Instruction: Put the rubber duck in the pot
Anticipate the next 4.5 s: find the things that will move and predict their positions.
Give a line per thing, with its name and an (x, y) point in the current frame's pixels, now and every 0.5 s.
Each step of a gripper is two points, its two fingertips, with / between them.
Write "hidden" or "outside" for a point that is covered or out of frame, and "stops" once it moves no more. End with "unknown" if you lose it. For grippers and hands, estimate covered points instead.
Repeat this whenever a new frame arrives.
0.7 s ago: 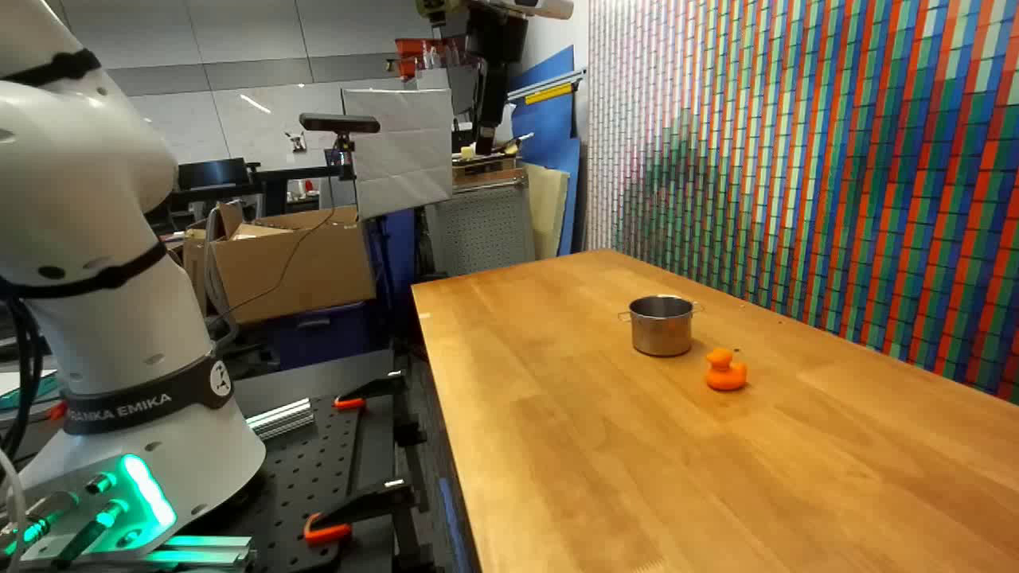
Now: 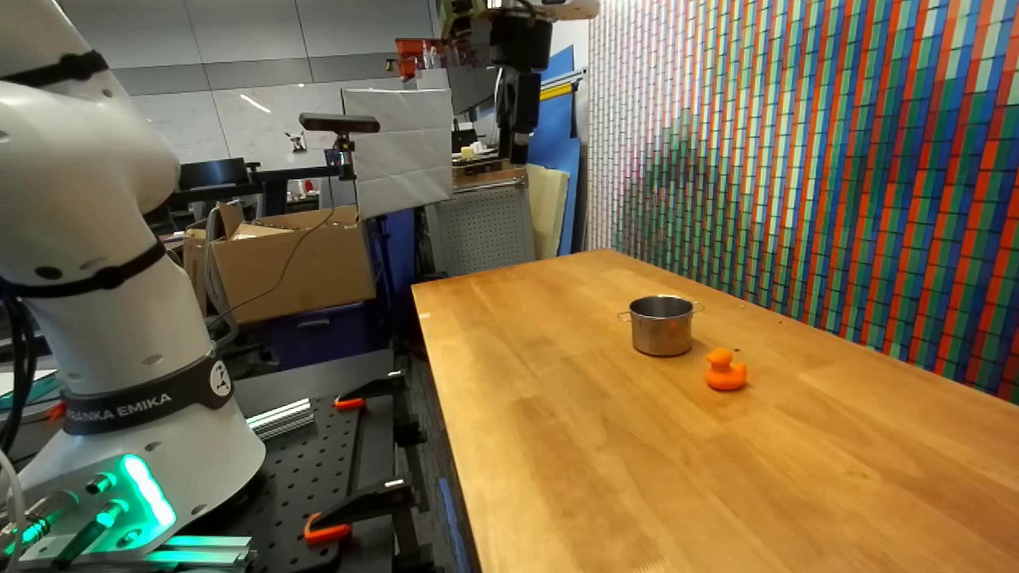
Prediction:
orange rubber duck: (726, 371) (726, 371) (726, 371) (726, 371) (726, 372) (726, 366) (726, 335) (726, 304) hidden hidden
black robot gripper: (519, 162)/(505, 156) (601, 226)/(575, 217) (684, 290)/(644, 278) (741, 343)/(694, 327) (747, 373)/(705, 351) (750, 391)/(714, 365) (744, 357)/(715, 337) (737, 323)/(716, 309) (718, 299)/(700, 287) (690, 284)/(669, 270)

